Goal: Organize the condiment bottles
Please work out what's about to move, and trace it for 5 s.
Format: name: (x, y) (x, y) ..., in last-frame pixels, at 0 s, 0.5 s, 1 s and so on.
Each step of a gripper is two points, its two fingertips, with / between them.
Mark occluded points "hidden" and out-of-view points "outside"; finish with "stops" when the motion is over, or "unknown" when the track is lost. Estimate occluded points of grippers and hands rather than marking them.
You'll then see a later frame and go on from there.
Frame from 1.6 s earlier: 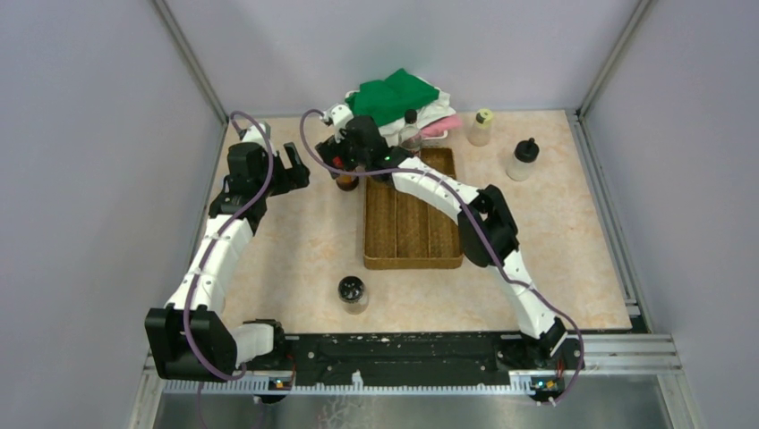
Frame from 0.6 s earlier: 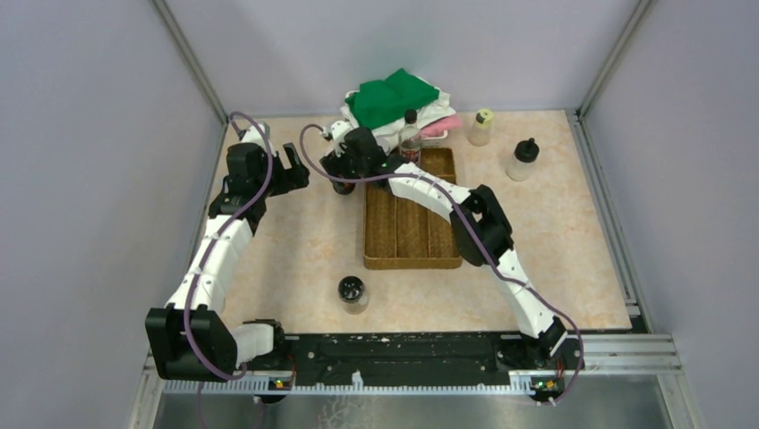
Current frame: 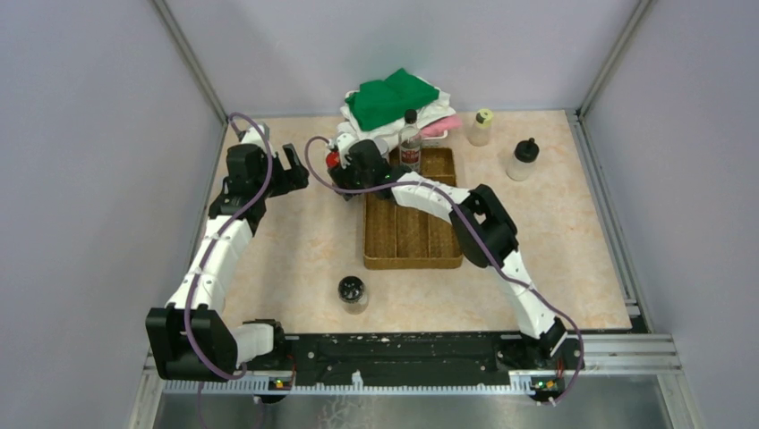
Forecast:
red-lidded sauce jar: (339, 172) (339, 176) (338, 178) (337, 179) (341, 185) (347, 194) (348, 193) (349, 186) (358, 173) (380, 170) (408, 169)
robot's right gripper: (338, 190)/(352, 177) (331, 185)/(353, 167) (319, 168)/(339, 153) (321, 168)/(338, 156) (326, 174)/(343, 162) (332, 184)/(349, 171) (332, 182)/(349, 169) (330, 172)/(348, 158) (337, 156)/(357, 141) (361, 154)/(383, 141) (395, 150)/(418, 140)

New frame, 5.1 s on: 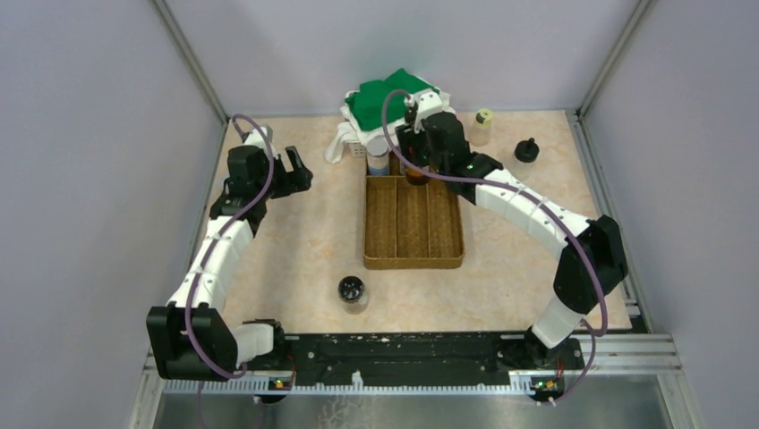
red-lidded sauce jar: (416, 167) (435, 164) (441, 157) stops
robot's left gripper: (281, 181)/(310, 174) (281, 181)/(311, 174) (282, 182)/(311, 175) (282, 182)/(311, 176) (282, 183)/(311, 177) (282, 183)/(311, 177) (282, 183)/(311, 177) (269, 178)/(301, 171) (253, 186)/(288, 177) (234, 218)/(268, 199) (219, 260)/(243, 231)
robot's right gripper: (403, 147)/(426, 138) (424, 142)/(447, 136) (431, 133)/(455, 128) (429, 142)/(450, 138) (430, 142)/(451, 138) (425, 131)/(458, 125) (459, 124)/(497, 121) (489, 179)/(527, 185) (505, 183)/(541, 194) (481, 199)/(514, 205) (451, 204)/(483, 203)

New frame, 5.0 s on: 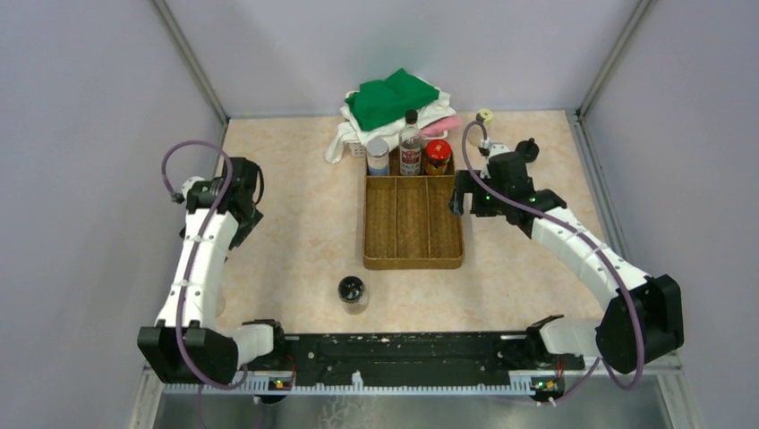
white-lidded brown jar: hidden hidden (236, 192) (236, 192) (238, 190) (244, 188) (310, 192) (334, 181) (371, 186) (384, 192) (380, 194)
robot's left gripper: (218, 259)/(243, 230) (225, 217)/(253, 196) (212, 200)/(239, 181) (219, 191)/(245, 173) (222, 186)/(244, 171) (230, 185)/(249, 173) (299, 181)/(321, 177) (325, 165)/(349, 165) (368, 173)/(391, 178) stops
robot's right gripper: (450, 205)/(482, 204) (462, 200)/(496, 200) (462, 199)/(496, 199) (460, 195)/(494, 195) (461, 196)/(495, 196) (462, 201)/(495, 202) (464, 197)/(497, 199) (466, 196)/(499, 199) (467, 197)/(501, 199) (469, 202)/(503, 205) (469, 204)/(502, 207)

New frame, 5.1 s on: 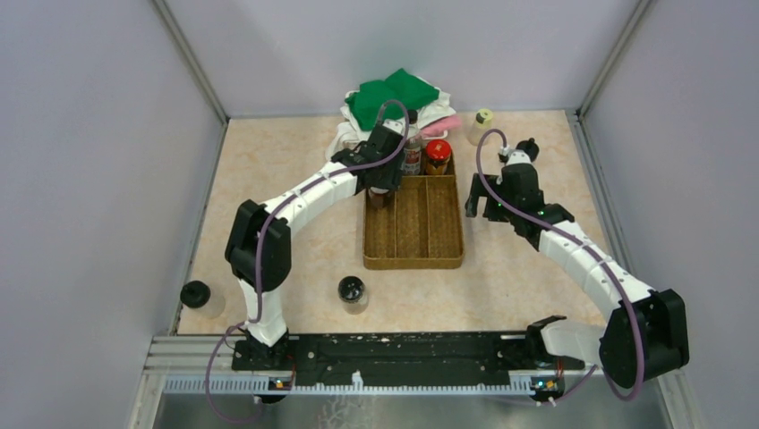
yellow-capped spice shaker: (480, 127) (480, 127) (480, 127) (480, 127) (480, 127) (480, 127) (480, 127) (480, 127) (475, 129) (473, 126) (455, 173)
robot's left gripper: (372, 177)/(394, 182) (371, 179)/(394, 183) (367, 186)/(396, 192) (360, 158)/(394, 163) (344, 158)/(379, 162) (344, 160)/(379, 165) (346, 164)/(380, 170) (351, 167)/(384, 173) (352, 167)/(385, 174) (343, 169)/(377, 175) (321, 176)/(356, 178)
robot's right gripper: (469, 204)/(502, 207) (468, 205)/(500, 208) (468, 206)/(501, 209) (489, 167)/(523, 175) (477, 128)/(508, 133) (473, 126)/(502, 129) (470, 128)/(498, 131) (468, 121)/(491, 123) (469, 118)/(482, 119) (469, 112)/(485, 112) (450, 155)/(467, 152)

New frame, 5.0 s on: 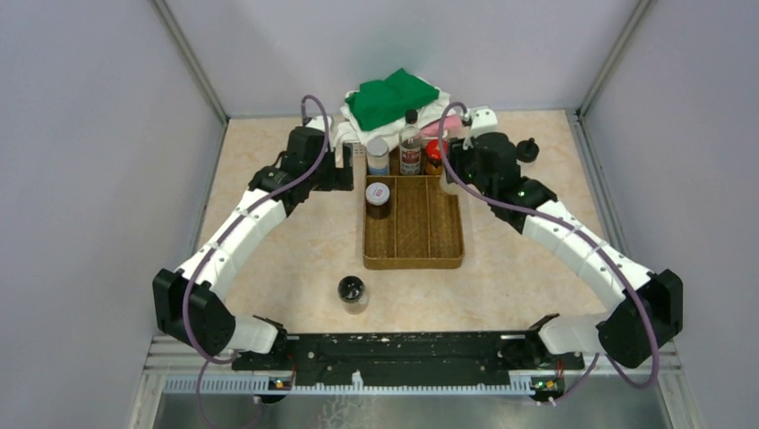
yellow-capped spice shaker: (453, 177) (431, 195) (411, 199) (410, 195) (410, 198) (412, 222) (413, 233) hidden hidden hidden hidden
robot's left gripper: (318, 176)/(352, 178) (316, 180)/(350, 181) (317, 181)/(351, 182) (319, 181)/(352, 183) (321, 182)/(354, 184) (322, 183)/(356, 185) (325, 185)/(358, 187) (330, 188)/(359, 190) stops
robot's right gripper: (448, 160)/(465, 157) (418, 182)/(433, 177) (401, 187)/(415, 180) (399, 182)/(413, 176) (400, 186)/(414, 180) (396, 187)/(424, 176) (407, 197)/(429, 187) (403, 244)/(421, 234) (401, 252)/(419, 243) stops

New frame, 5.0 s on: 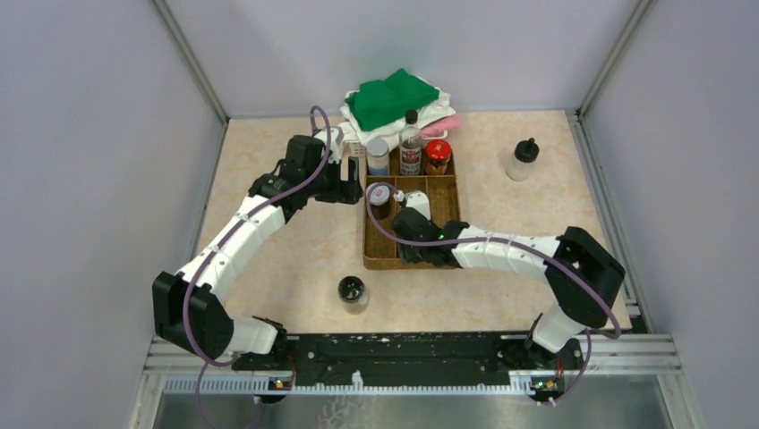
robot's right gripper: (406, 252)/(421, 248) (405, 249)/(416, 247) (412, 242)/(417, 240) (404, 222)/(422, 214) (398, 233)/(416, 228) (399, 237)/(418, 238) (395, 234)/(412, 236) (395, 231)/(410, 234) (396, 216)/(412, 214) (401, 224)/(416, 220) (398, 229)/(412, 223)

